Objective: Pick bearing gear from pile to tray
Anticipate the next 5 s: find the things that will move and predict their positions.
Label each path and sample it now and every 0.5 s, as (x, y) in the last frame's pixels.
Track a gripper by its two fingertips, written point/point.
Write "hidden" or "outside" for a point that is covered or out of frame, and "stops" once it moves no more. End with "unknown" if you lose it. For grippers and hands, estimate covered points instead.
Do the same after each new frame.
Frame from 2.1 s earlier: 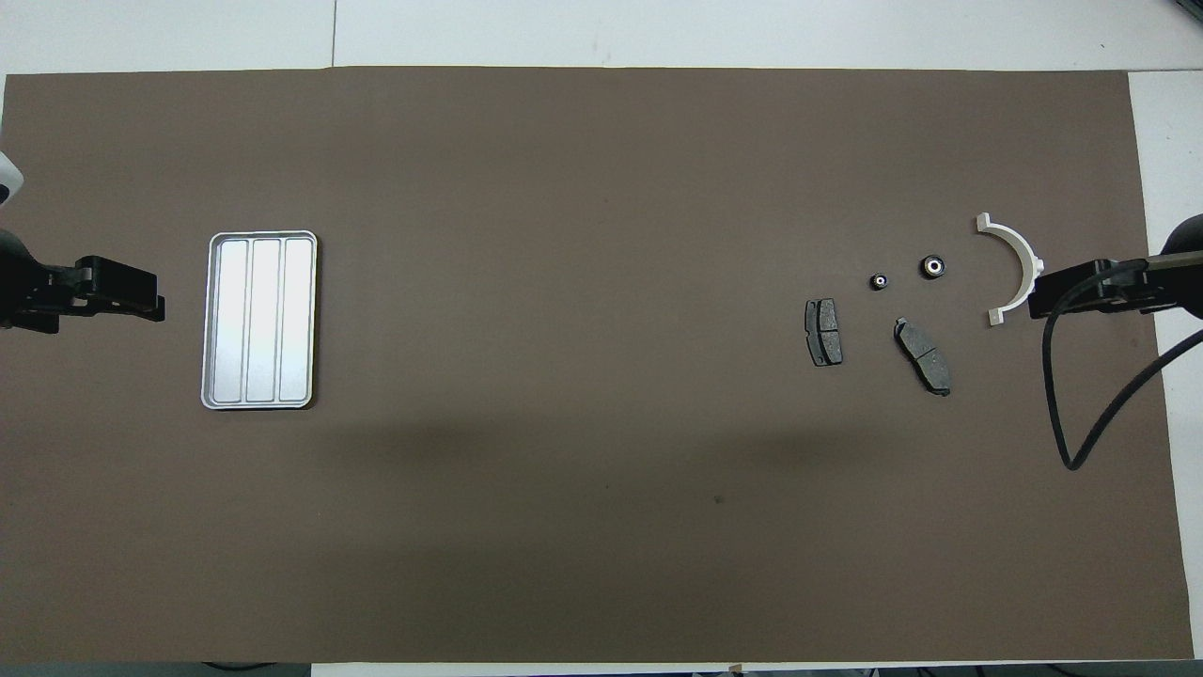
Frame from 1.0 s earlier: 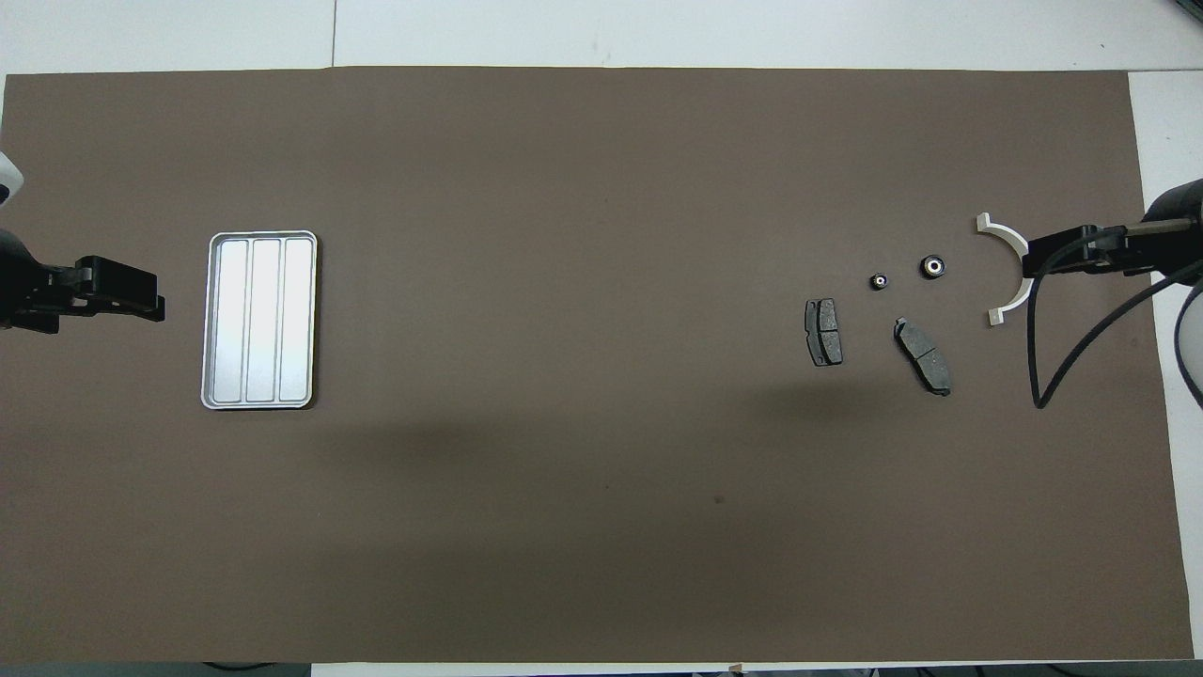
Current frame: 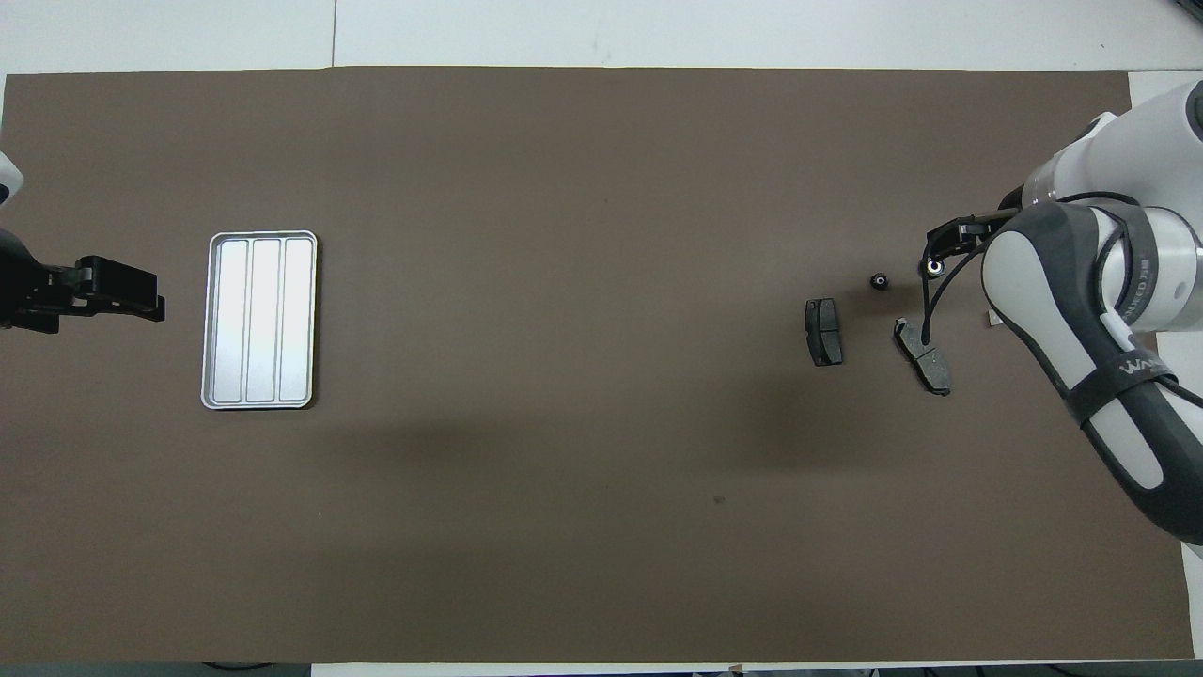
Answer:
robot's right gripper: (1009, 248)/(936, 253) (1000, 250)/(930, 256) (984, 251)/(918, 257) (975, 255)/(910, 261) (956, 260)/(917, 264) (937, 240)/(912, 243) (789, 241)/(760, 238) (653, 307)/(626, 303) (607, 338)/(582, 333) stops

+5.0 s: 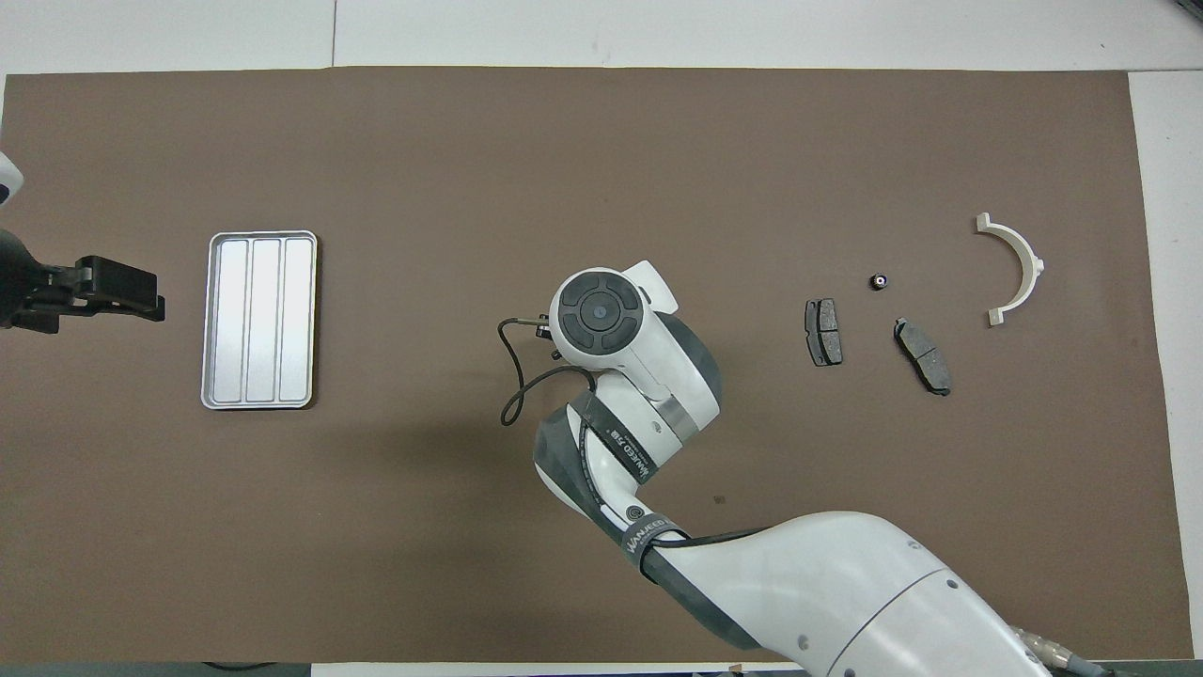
robot's left gripper: (153, 308)/(52, 321) (153, 308)/(52, 321) (153, 308)/(52, 321) (153, 308)/(52, 321) (155, 308)/(54, 320) (195, 299)/(98, 316) (335, 292)/(247, 310) (475, 294)/(400, 314) (567, 275)/(506, 306) (605, 299)/(547, 331) (612, 315)/(554, 345)
robot's right gripper: (606, 343)/(582, 339) (661, 306)/(594, 290) (872, 201)/(798, 207) (914, 240)/(846, 254) (923, 261)/(858, 274) (917, 268)/(854, 281) (913, 276)/(851, 289) (903, 279)/(862, 287) (891, 270)/(875, 273) (927, 226)/(909, 229) (938, 227)/(920, 230)

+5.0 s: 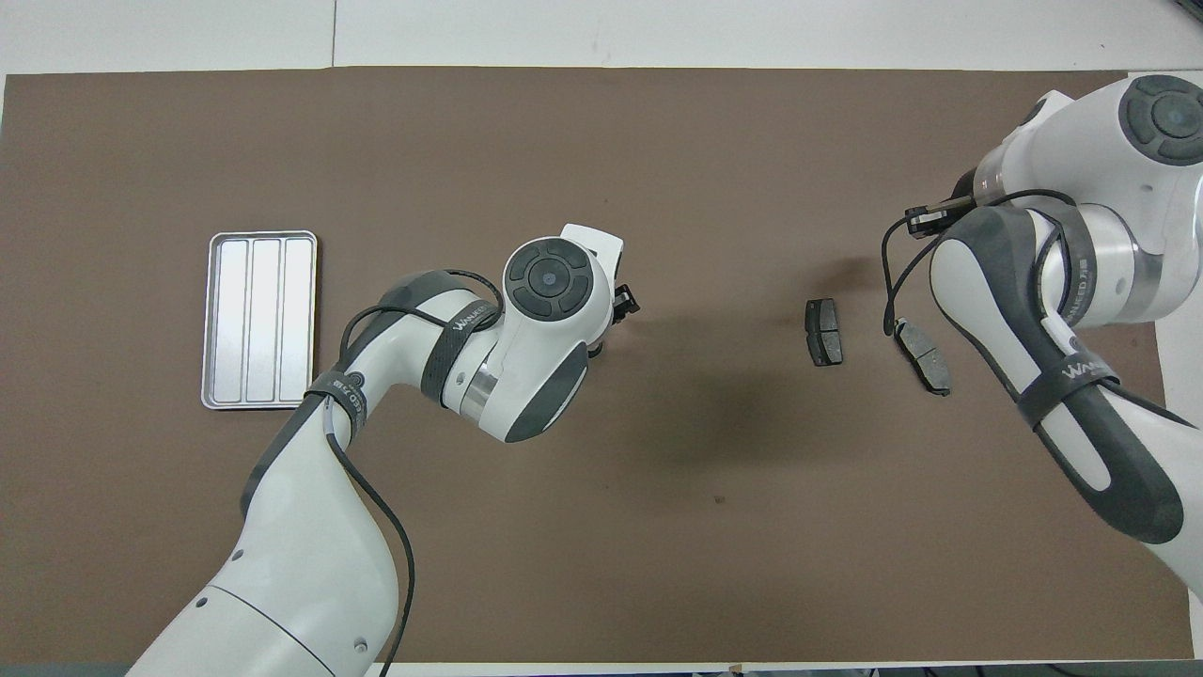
larger black bearing gear: hidden hidden hidden hidden hidden hidden (331, 322) (291, 356) (281, 363) stops
robot's left gripper: (612, 314)/(554, 344) (621, 333)/(564, 362) (617, 330)/(565, 357) (605, 332)/(577, 347) (596, 333)/(575, 344) (487, 311)/(463, 323) (340, 315)/(314, 323) (293, 349)/(268, 355) (280, 357)/(256, 364) stops
robot's right gripper: (938, 227)/(920, 230) (937, 231)/(919, 234) (935, 233)/(918, 237) (934, 237)/(917, 240) (930, 237)/(912, 240) (898, 239)/(880, 242) (718, 288)/(700, 287) (610, 366)/(592, 365) (589, 370)/(573, 369) (591, 368)/(575, 367) (601, 365)/(564, 362)

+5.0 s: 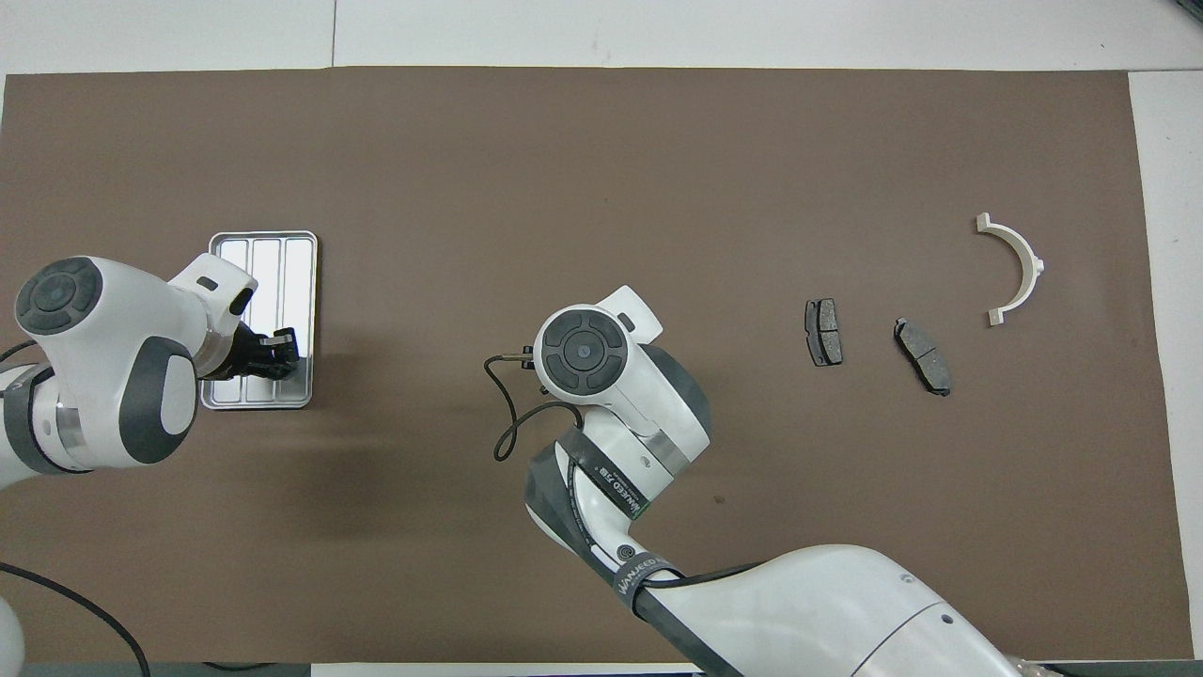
robot's left gripper: (289, 359)/(264, 366) (287, 352)/(252, 362) (282, 308)/(240, 321) (412, 249)/(364, 269) (545, 252)/(488, 276) (594, 318)/(539, 342) (594, 338)/(541, 368) (596, 343)/(551, 371) (601, 349)/(559, 376) (596, 349)/(562, 371) (586, 355)/(573, 364)
robot's right gripper: (600, 366)/(566, 363) (653, 298)/(578, 290) (883, 190)/(804, 215) (1086, 214)/(990, 235) (1119, 258)/(1019, 267) (1153, 266)/(1048, 273) (1171, 282)/(1065, 286) (1169, 291)/(1063, 295) (1156, 292)/(1052, 293) stops

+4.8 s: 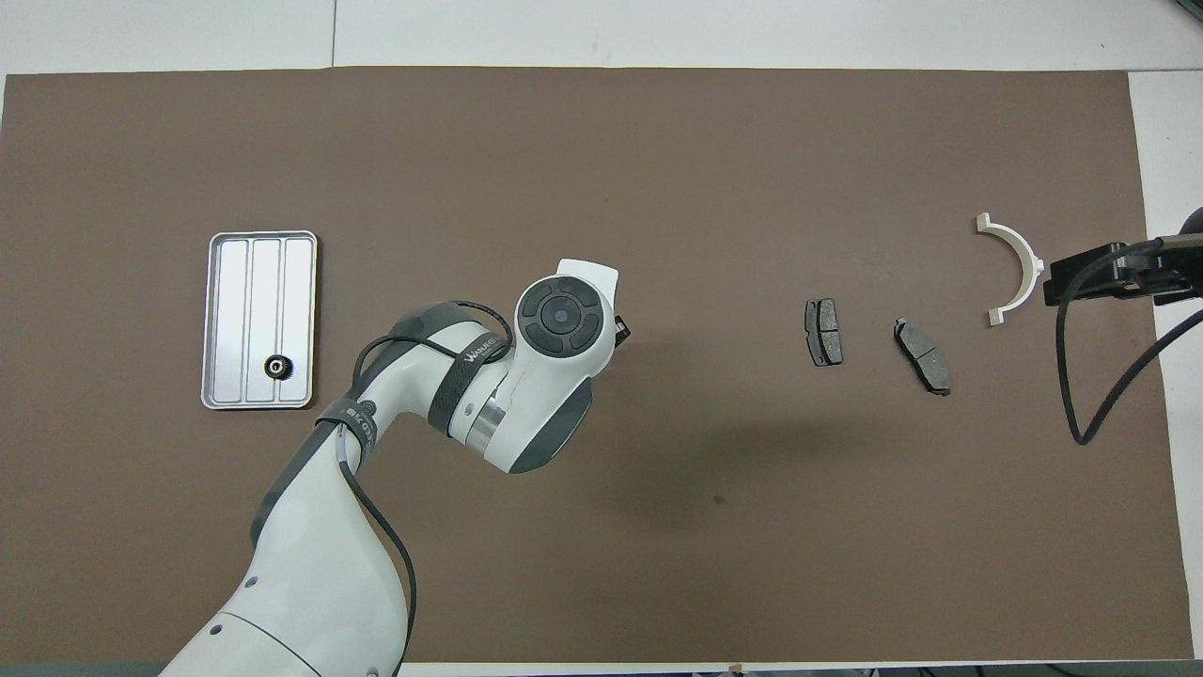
smaller black bearing gear: hidden hidden hidden (368, 274) (270, 269) (241, 283) (235, 294) stops
robot's left gripper: (592, 351)/(567, 368) (584, 354)/(571, 362) (499, 301)/(484, 310) (355, 263)/(338, 268) (264, 260)/(247, 263) (229, 277)/(213, 279) (236, 289)/(219, 291) (245, 288)/(230, 291) (256, 287)/(219, 294) (214, 262)/(145, 278) (163, 286)/(80, 305)

